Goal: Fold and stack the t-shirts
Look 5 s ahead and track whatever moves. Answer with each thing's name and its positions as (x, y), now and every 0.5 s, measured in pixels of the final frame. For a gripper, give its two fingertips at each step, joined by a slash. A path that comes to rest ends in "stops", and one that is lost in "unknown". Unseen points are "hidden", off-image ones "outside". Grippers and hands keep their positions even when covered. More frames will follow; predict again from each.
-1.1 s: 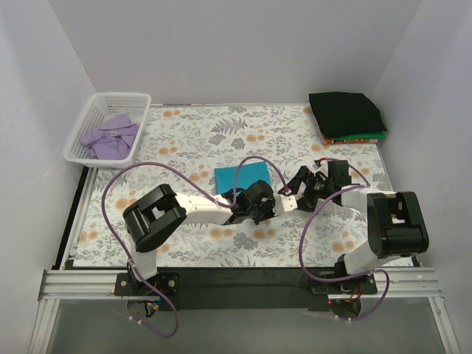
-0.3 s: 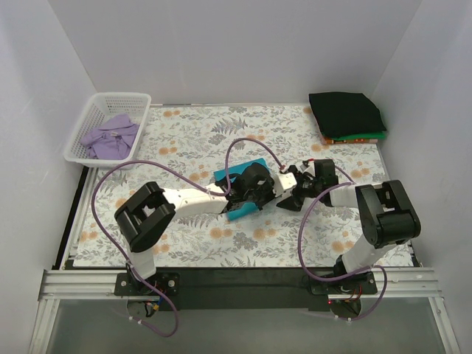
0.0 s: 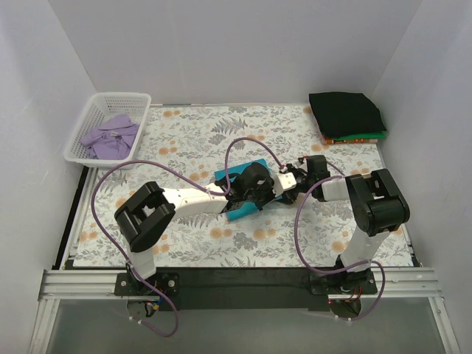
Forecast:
teal folded t-shirt: (246, 190) (246, 190) (261, 165) (282, 142) (299, 127) (311, 110) (316, 102) (325, 97) (334, 101) (341, 104) (345, 107)
robot's left gripper: (275, 198)/(276, 200) (275, 198)/(275, 199) (256, 175)/(263, 186) (240, 179)/(247, 188) (238, 180)/(245, 188) (235, 181)/(245, 192) (234, 182)/(245, 194) (233, 183)/(244, 196) (234, 183)/(245, 196) (232, 186)/(244, 199) (225, 180)/(239, 192)
robot's right gripper: (264, 187)/(270, 196) (262, 186)/(263, 189) (271, 165)/(271, 165) (290, 134)/(290, 134) (314, 113)/(314, 113) (319, 97)/(319, 97) (324, 92)/(324, 92) (333, 87)/(333, 87) (347, 92)/(347, 92) (357, 96)/(357, 96) (353, 101)/(373, 91)

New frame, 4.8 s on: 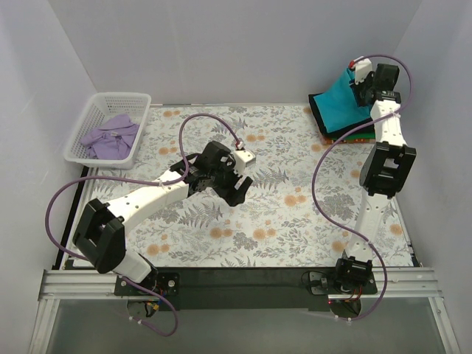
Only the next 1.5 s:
robot's left gripper: (231, 186)/(244, 201) (218, 172)/(235, 184) (181, 155)/(202, 156) (170, 182)/(193, 184)
robot's right gripper: (356, 98)/(361, 95) (352, 98)/(375, 88) (332, 108)/(356, 98) (299, 186)/(317, 178)

